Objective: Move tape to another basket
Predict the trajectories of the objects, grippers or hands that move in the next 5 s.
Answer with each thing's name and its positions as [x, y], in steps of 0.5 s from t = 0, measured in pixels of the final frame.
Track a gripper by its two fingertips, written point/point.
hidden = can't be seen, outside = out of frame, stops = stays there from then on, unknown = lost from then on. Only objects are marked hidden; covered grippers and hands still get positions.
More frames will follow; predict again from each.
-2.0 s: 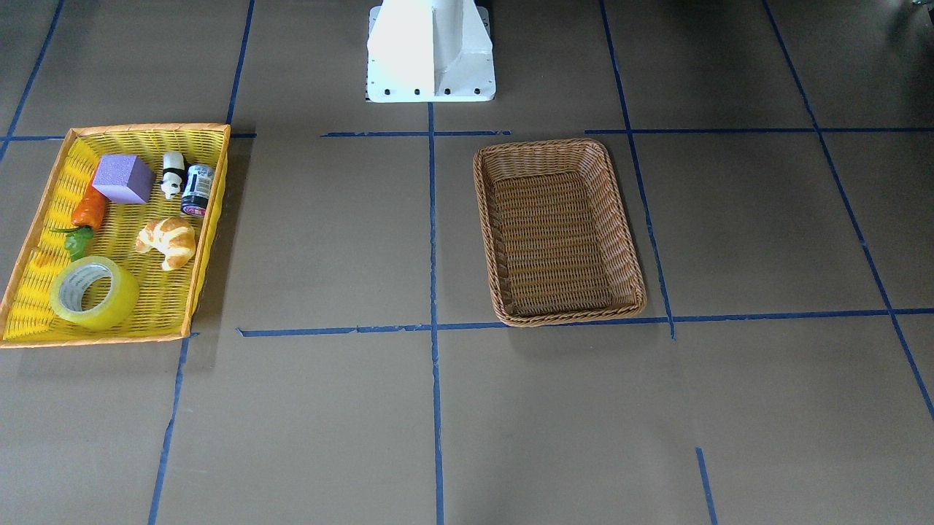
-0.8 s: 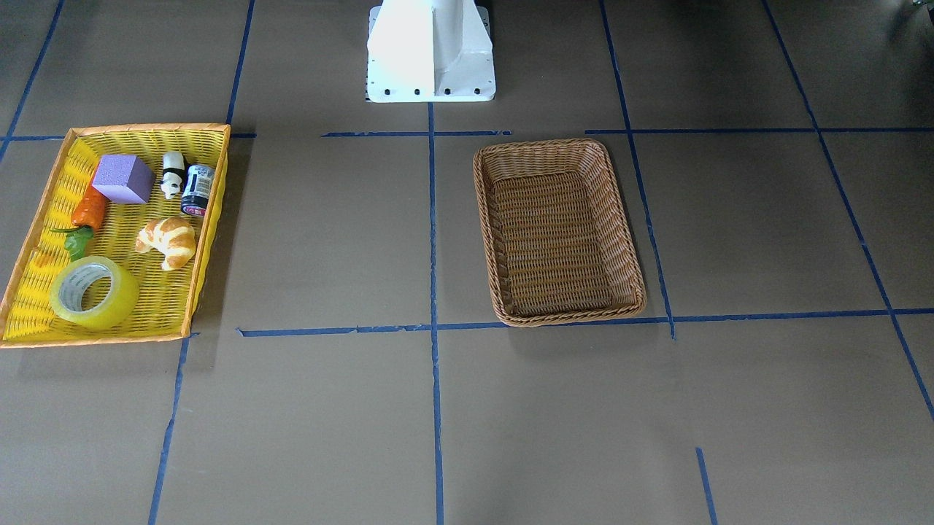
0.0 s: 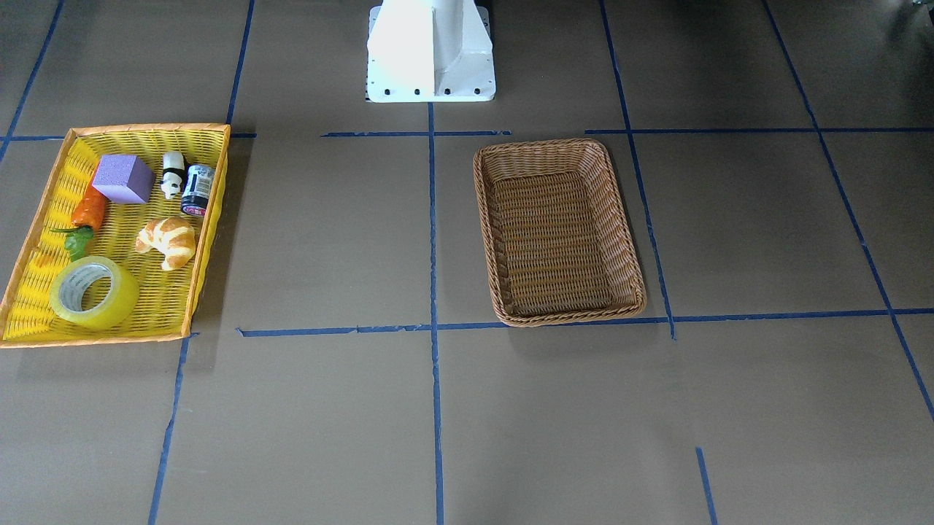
robot's right gripper: outside outside outside outside outside [46, 266]/outside [81, 279]/[24, 286] [99, 279]/[43, 287] [99, 282]/[43, 289] [104, 286]/[50, 291] [93, 290]/[60, 293]

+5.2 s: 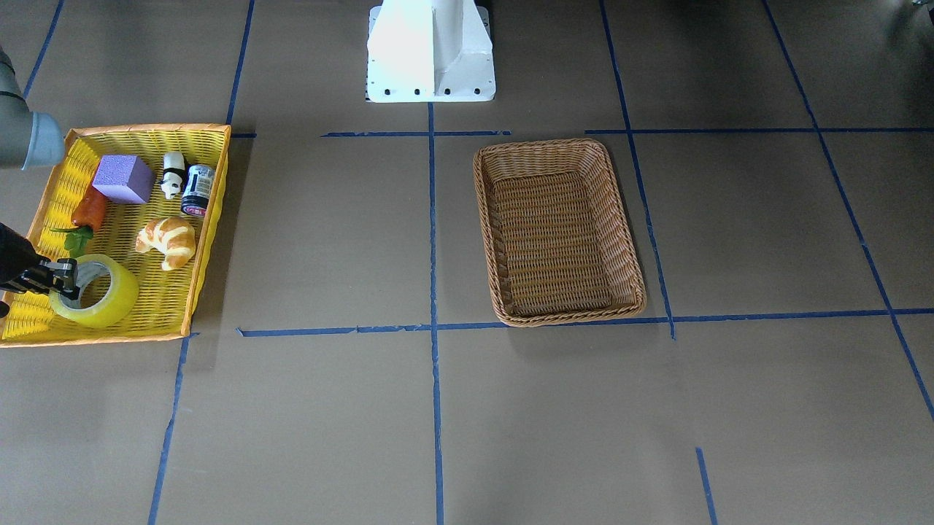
yellow tape roll: [93, 290] [101, 283] [108, 276] [129, 263] [213, 223] [297, 183] [360, 144] [381, 108] [396, 75] [412, 47] [430, 37]
robot's left gripper: outside outside outside outside [880, 212]/[839, 212] [761, 205]/[733, 204] [688, 190]/[674, 185] [629, 149]/[629, 132] [568, 98]/[579, 70] [505, 62]/[517, 33] [484, 52]/[495, 24]
robot's right gripper: [79, 294]/[66, 295] [43, 295]/[32, 296] [64, 282]/[55, 283] [188, 256]/[179, 258] [269, 220]/[261, 222] [304, 189]/[296, 191] [352, 156]/[346, 160] [380, 113]/[376, 119] [400, 72]/[397, 79] [431, 37]/[427, 45] [450, 24]/[447, 31]

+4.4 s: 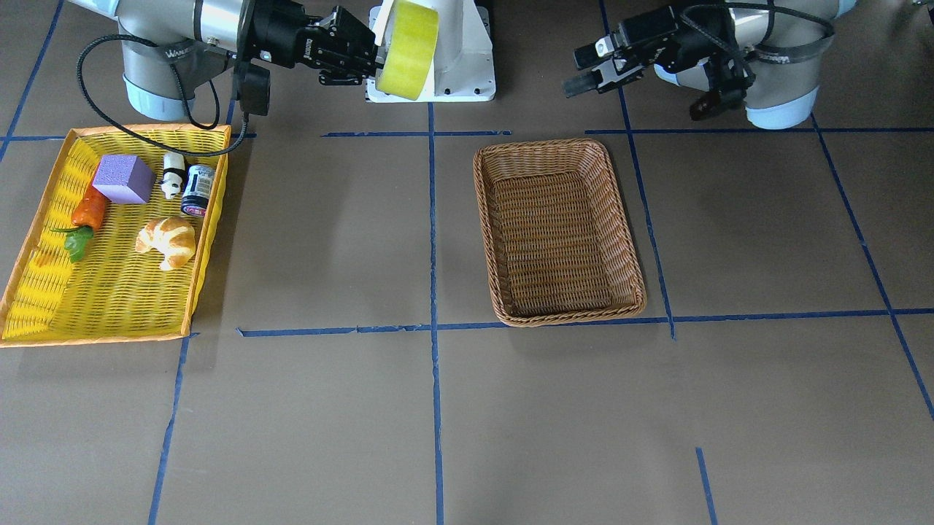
yellow tape roll: [407, 50] [425, 39] [443, 29] [459, 20] [463, 18] [467, 16] [470, 13] [475, 14] [489, 27] [504, 40] [522, 88]
robot's left gripper: [516, 67]/[529, 39] [487, 53]/[498, 25] [479, 45]/[489, 17] [469, 27]/outside [459, 18]/outside [453, 14]/outside [449, 9]/outside outside outside [484, 29]/[484, 28] [494, 90]/[494, 89]
robot's right gripper: [424, 42]/[421, 50] [447, 26]/[444, 34] [453, 25]/[450, 33] [453, 29]/[450, 36] [457, 28]/[454, 35] [463, 23]/[461, 30] [465, 21]/[462, 28] [465, 14]/[456, 37] [459, 8]/[448, 42] [451, 19]/[439, 57] [424, 92]/[396, 126]

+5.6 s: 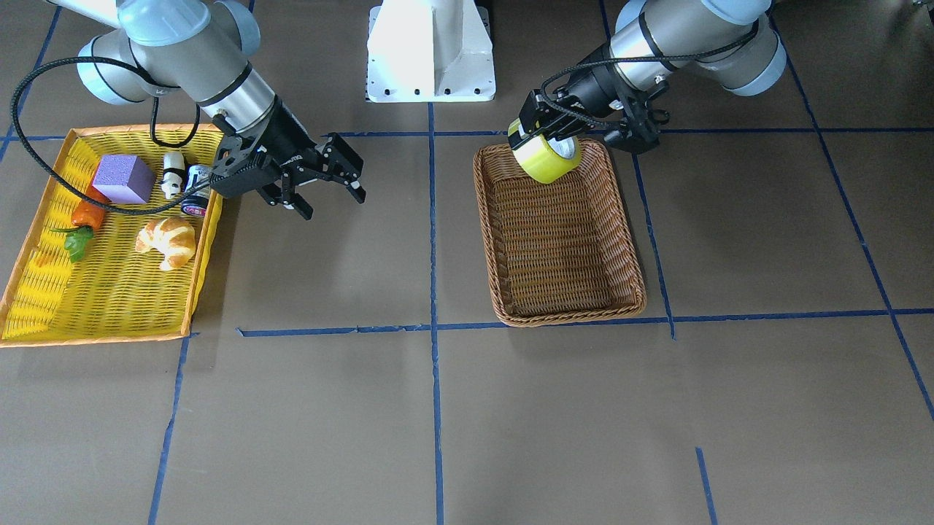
yellow tape roll: [546, 152] [563, 181] [564, 200] [563, 218] [562, 235] stops
robot's left gripper: [512, 150]/[511, 150] [528, 183]/[528, 183] [526, 207]/[525, 207] [526, 227]/[526, 227] [538, 232]/[534, 232] [578, 230]/[529, 225] [678, 211]/[620, 203] [847, 205]/[788, 198] [924, 194]/[871, 189] outside/[906, 179] outside/[924, 180]
robot's right gripper: [361, 197]/[314, 213] [301, 235]/[244, 245] [237, 245]/[173, 259] [202, 250]/[135, 266] [194, 250]/[127, 265] [162, 253]/[92, 270] [66, 240]/outside outside outside outside outside

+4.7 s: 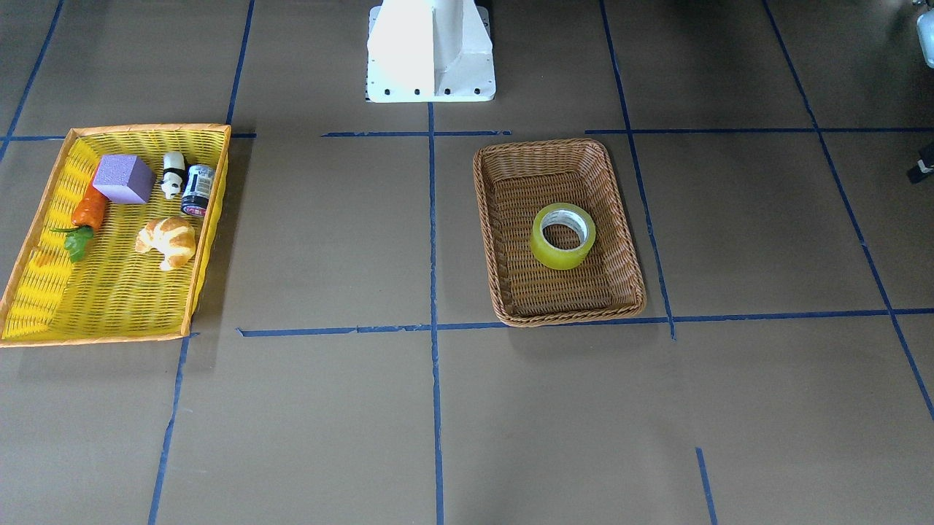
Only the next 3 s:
robot's left gripper: outside/[913, 180] outside outside outside stops

